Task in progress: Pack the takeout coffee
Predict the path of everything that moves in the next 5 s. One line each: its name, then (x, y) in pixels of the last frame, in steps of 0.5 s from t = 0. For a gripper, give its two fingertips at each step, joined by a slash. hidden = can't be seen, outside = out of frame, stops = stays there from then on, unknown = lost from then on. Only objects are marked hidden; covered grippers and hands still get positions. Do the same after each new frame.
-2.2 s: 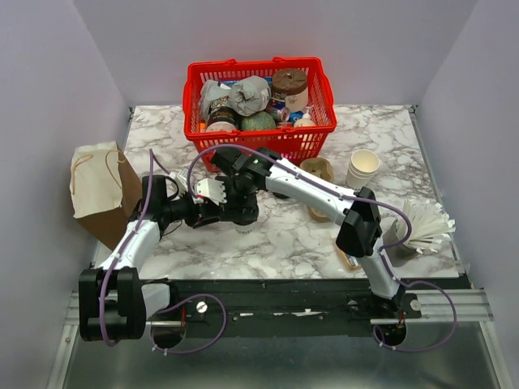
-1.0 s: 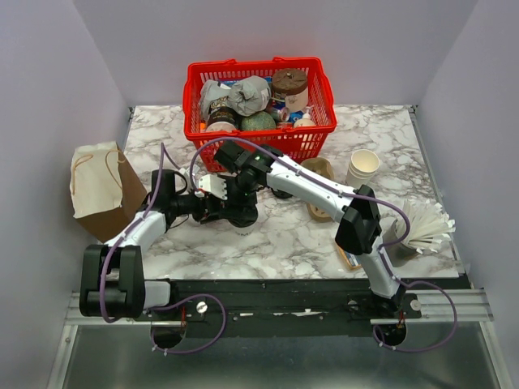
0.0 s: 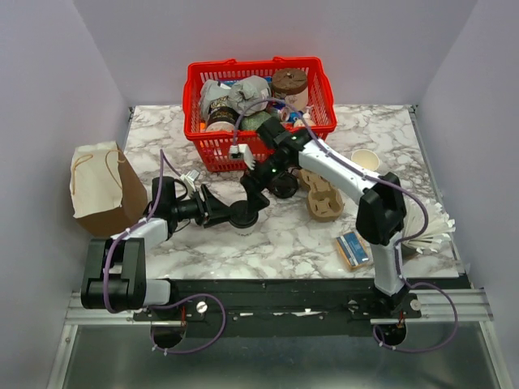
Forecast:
robot's left gripper: (230, 217)/(235, 211) (231, 217)/(235, 211) (231, 217)/(235, 211) (232, 219)/(235, 213) (234, 218)/(237, 213) (239, 213)/(242, 207) (235, 190)/(247, 191) (235, 196)/(245, 217) (243, 209)/(246, 236) (249, 204)/(250, 232) (247, 201)/(249, 228)
robot's right gripper: (247, 215)/(251, 199) (250, 215)/(256, 212) (248, 215)/(255, 214) (249, 222)/(255, 221) (250, 222)/(255, 221) (252, 221)/(257, 221) (252, 214)/(260, 211) (266, 203)/(273, 187) (282, 196)/(292, 173) (287, 194)/(298, 171) (286, 194)/(297, 172)

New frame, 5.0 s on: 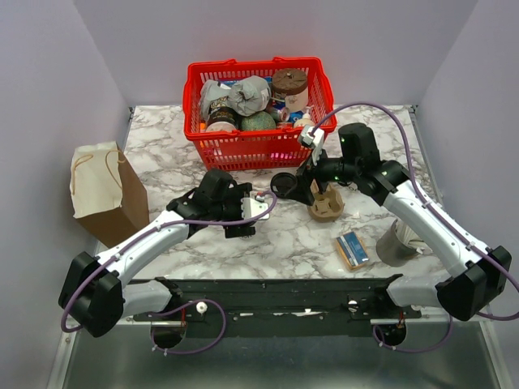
white coffee cup with black lid: (245, 222) (245, 222) (245, 222) (245, 222) hidden (241, 211) (236, 202) (230, 193) (225, 183) hidden (225, 183)
robot's left gripper: (247, 201)/(249, 228) (247, 201)/(249, 228) (244, 203)/(247, 232) (256, 241)/(240, 263) (259, 243)/(238, 254) (257, 234)/(237, 243) (248, 220)/(230, 231) (240, 200)/(224, 212) (246, 203)/(231, 219) (257, 199)/(255, 225) (251, 200)/(254, 227)
robot's right gripper: (286, 194)/(297, 172) (286, 194)/(297, 172) (286, 194)/(297, 172) (290, 176)/(303, 155) (296, 170)/(311, 149) (299, 169)/(314, 149) (297, 168)/(312, 150) (297, 168)/(312, 150) (306, 160)/(323, 142) (314, 186)/(327, 178) (311, 186)/(324, 180)

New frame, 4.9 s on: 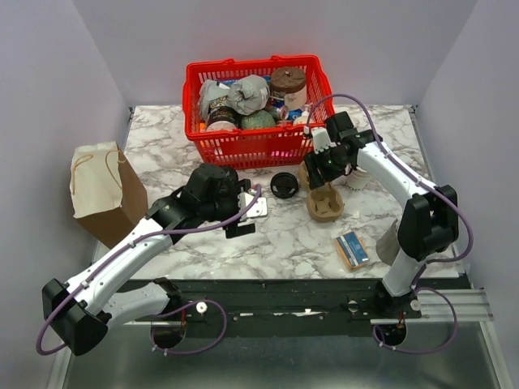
robot's left gripper: (252, 200)/(254, 227) (248, 200)/(251, 226) (244, 202)/(248, 228) (244, 201)/(249, 227) (243, 200)/(249, 226) (243, 199)/(249, 225) (242, 198)/(249, 224) (243, 197)/(249, 223) (244, 197)/(250, 223) (270, 175)/(286, 187) (283, 171)/(300, 175)
robot's right gripper: (311, 188)/(324, 181) (310, 179)/(324, 173) (314, 183)/(328, 178) (311, 182)/(325, 177) (313, 187)/(326, 181) (314, 187)/(326, 183) (316, 187)/(326, 183) (319, 184)/(327, 181) (319, 179)/(327, 175) (315, 184)/(322, 180) (315, 183)/(322, 180)

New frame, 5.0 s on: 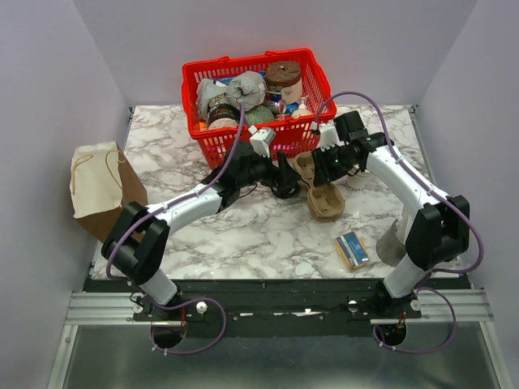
brown cardboard cup carrier: (319, 184) (319, 183) (321, 182) (322, 181) (323, 181) (323, 180) (313, 221) (314, 253) (318, 257) (324, 255) (325, 256)
small blue and orange packet: (353, 250) (353, 250) (353, 250) (353, 250) (353, 250) (353, 250) (353, 250) (353, 250) (360, 250) (366, 250) (367, 250)
robot's left gripper: (283, 171)/(300, 175) (287, 175)/(303, 177) (291, 176)/(308, 179) (295, 178)/(312, 180) (293, 175)/(310, 176) (282, 160)/(299, 165) (235, 134)/(256, 145) (225, 134)/(247, 148) (223, 133)/(245, 147) (224, 135)/(246, 149) (152, 90)/(187, 110)
robot's right gripper: (315, 183)/(322, 180) (316, 182)/(323, 179) (318, 180)/(326, 177) (318, 180)/(325, 177) (322, 175)/(329, 173) (326, 169)/(332, 165) (310, 225)/(310, 215) (313, 260)/(311, 250) (314, 261)/(311, 252) (324, 261)/(321, 249) (321, 253)/(316, 227)

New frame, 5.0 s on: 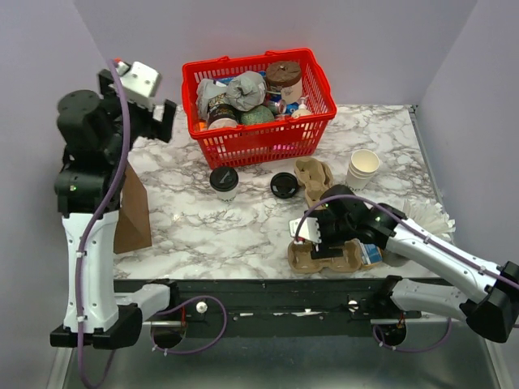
brown paper bag: (109, 194) (109, 194) (109, 194) (109, 194) (126, 174) (142, 168) (160, 201) (169, 214) (165, 219) stops
robot's left gripper: (139, 89)/(176, 107) (49, 134)/(90, 136) (56, 187)/(90, 183) (74, 193)/(86, 191) (83, 192)/(83, 192) (114, 156)/(114, 156) (135, 186)/(135, 186) (155, 192)/(155, 192) (147, 195)/(147, 195) stops
robot's right gripper: (319, 251)/(315, 225) (299, 233)/(300, 207) (293, 228)/(295, 203) (293, 228)/(295, 203) (293, 228)/(295, 203) (301, 219)/(302, 196) (331, 261)/(323, 239) (328, 256)/(322, 238) (326, 257)/(321, 243) (325, 261)/(320, 246) (323, 264)/(319, 249)

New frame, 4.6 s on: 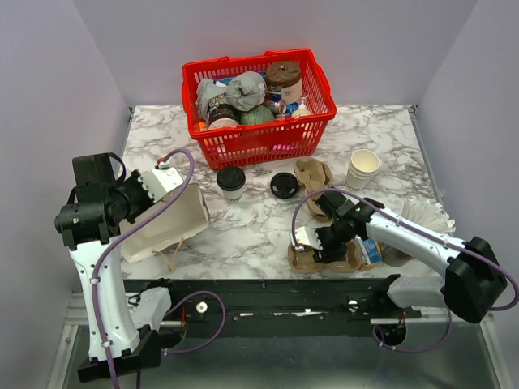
brown cardboard cup carrier: (325, 256) (325, 256) (325, 254) (324, 252) (324, 251) (323, 251) (323, 250) (323, 250) (322, 249) (322, 248) (317, 237)
brown paper bag: (163, 221) (164, 222) (164, 220) (165, 218) (166, 215) (167, 214) (167, 213) stops
robot's right gripper: (325, 263)/(320, 247) (322, 264)/(318, 249) (322, 262)/(319, 246) (323, 260)/(322, 243) (320, 257)/(320, 244) (314, 239)/(314, 232) (321, 253)/(321, 240) (322, 255)/(323, 242) (320, 254)/(323, 241) (320, 253)/(322, 241) (317, 240)/(318, 231)

